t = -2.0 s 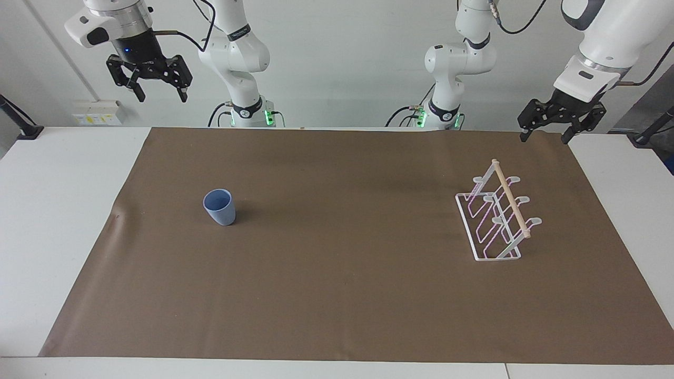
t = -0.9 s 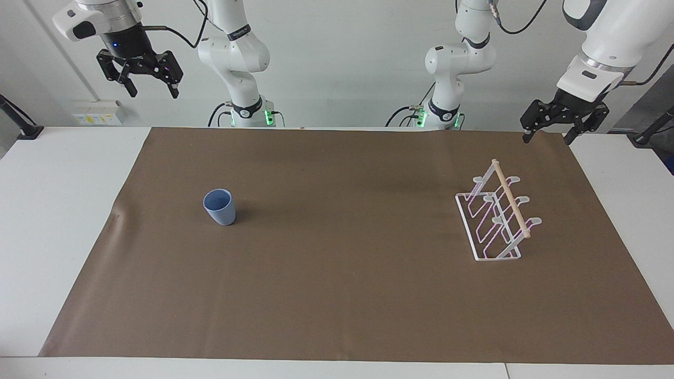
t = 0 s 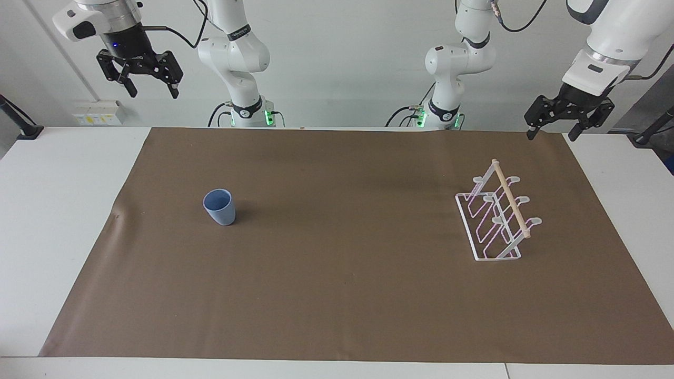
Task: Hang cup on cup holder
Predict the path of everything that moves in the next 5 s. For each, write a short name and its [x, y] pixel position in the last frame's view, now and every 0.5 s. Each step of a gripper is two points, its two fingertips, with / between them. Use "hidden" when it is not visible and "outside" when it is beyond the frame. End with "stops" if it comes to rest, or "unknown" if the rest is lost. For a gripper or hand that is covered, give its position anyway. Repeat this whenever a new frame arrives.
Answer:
blue plastic cup: [219, 206] [219, 206] [219, 206] [219, 206] [219, 206] [219, 206] [219, 206] [219, 206] [219, 207] [215, 211] [234, 207]
robot's right gripper: [136, 95]/[175, 96] [138, 95]/[177, 96] [134, 95]/[173, 96] [136, 132]/[172, 133] [162, 180]/[195, 180] [173, 202]/[204, 203] [185, 202]/[214, 203] [190, 204]/[217, 205] [200, 207]/[209, 208] [200, 209]/[201, 210] [220, 205]/[221, 205]

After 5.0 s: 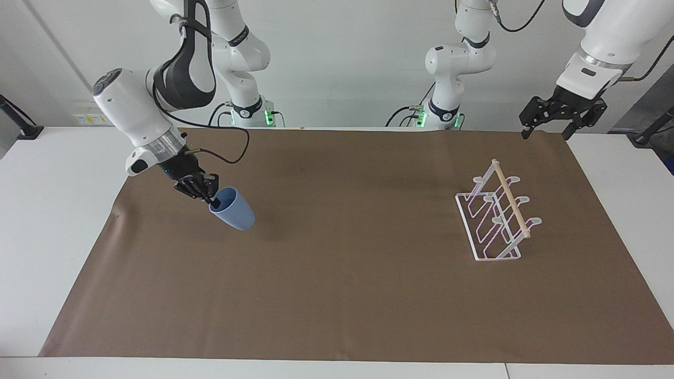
blue plastic cup: [232, 208] [305, 179] [382, 133] [423, 124] [424, 124] [437, 114] stops
robot's left gripper: [527, 137]/[565, 137] [517, 132]/[551, 132] [491, 126]/[513, 122] [484, 129]/[483, 118] [485, 138]/[471, 120] [464, 134]/[449, 117] [457, 132]/[443, 114] [458, 130]/[443, 112] [458, 127]/[443, 109] [452, 128]/[438, 111] [451, 128]/[438, 115]
robot's right gripper: [218, 206]/[219, 206] [288, 182]/[289, 181] [361, 142]/[362, 141] [401, 132]/[402, 131] [403, 132]/[404, 131] [414, 124]/[415, 123] [419, 120]/[420, 119] stops

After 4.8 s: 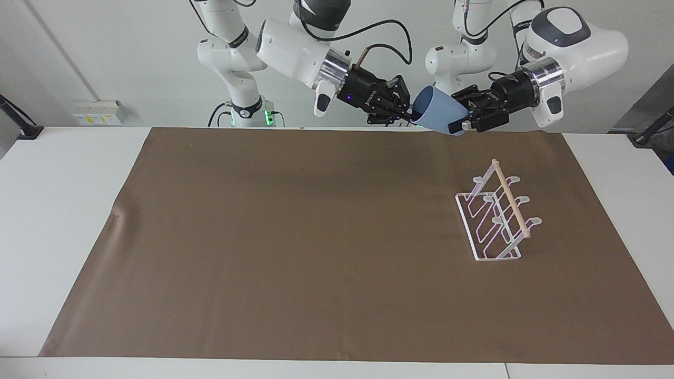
blue plastic cup: [441, 111] [443, 114] [450, 123] [469, 144] [484, 162] [513, 188] [514, 213] [510, 220] [506, 221] [506, 221] [494, 227]
robot's left gripper: [451, 128]/[438, 115] [451, 129]/[440, 116] [459, 138]/[451, 127] [477, 156]/[477, 146] [482, 167]/[493, 159] [516, 194]/[532, 188] [514, 222]/[532, 216] [509, 226]/[529, 220] [503, 228]/[524, 221] stops
robot's right gripper: [419, 121]/[420, 120] [415, 124]/[422, 117] [396, 134]/[419, 109] [332, 177]/[356, 156] [254, 205]/[289, 195] [190, 180]/[228, 178] [153, 146]/[191, 149] [131, 138]/[168, 143] [125, 131]/[160, 137] [116, 132]/[150, 139] [116, 134]/[151, 138]

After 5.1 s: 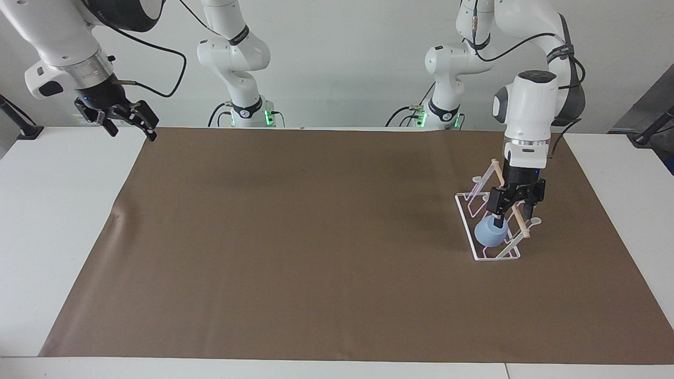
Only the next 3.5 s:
robot's left gripper: [501, 227]/[527, 219] [506, 224]/[534, 215] [508, 199]/[539, 191] [510, 162]/[546, 158] [513, 143]/[551, 143] [516, 141]/[552, 141] [518, 128]/[555, 129] [514, 130]/[551, 131]
robot's right gripper: [117, 134]/[152, 138] [117, 132]/[153, 136] [111, 116]/[148, 119] [111, 112]/[148, 116] [111, 113]/[148, 116] [121, 116]/[157, 118] [149, 114]/[186, 114] [148, 113]/[184, 113]

